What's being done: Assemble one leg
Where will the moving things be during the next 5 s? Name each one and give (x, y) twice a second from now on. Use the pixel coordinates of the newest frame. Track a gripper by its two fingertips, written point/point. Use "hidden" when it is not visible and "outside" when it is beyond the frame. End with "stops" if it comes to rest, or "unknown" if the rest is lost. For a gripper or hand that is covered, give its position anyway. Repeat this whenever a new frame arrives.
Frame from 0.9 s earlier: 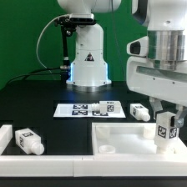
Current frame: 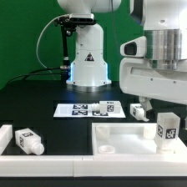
gripper: (154, 119)/(184, 125) (151, 123)/(185, 124) (157, 125)/(182, 125) (162, 125)/(177, 127) (165, 124)/(175, 129) (163, 122)/(177, 130) (158, 121)/outside (154, 125)/outside (161, 125)/(177, 126) (168, 124)/(176, 128) (160, 122)/(181, 131)

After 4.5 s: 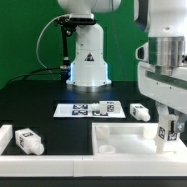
gripper: (168, 124)/(176, 128) (160, 122)/(181, 131) (155, 125)/outside (156, 125)/(185, 126) (162, 124)/(178, 127) (162, 123)/(171, 128) (158, 122)/(172, 130) (155, 122)/outside (157, 125)/outside (160, 125)/(183, 126) (164, 125)/(179, 127)

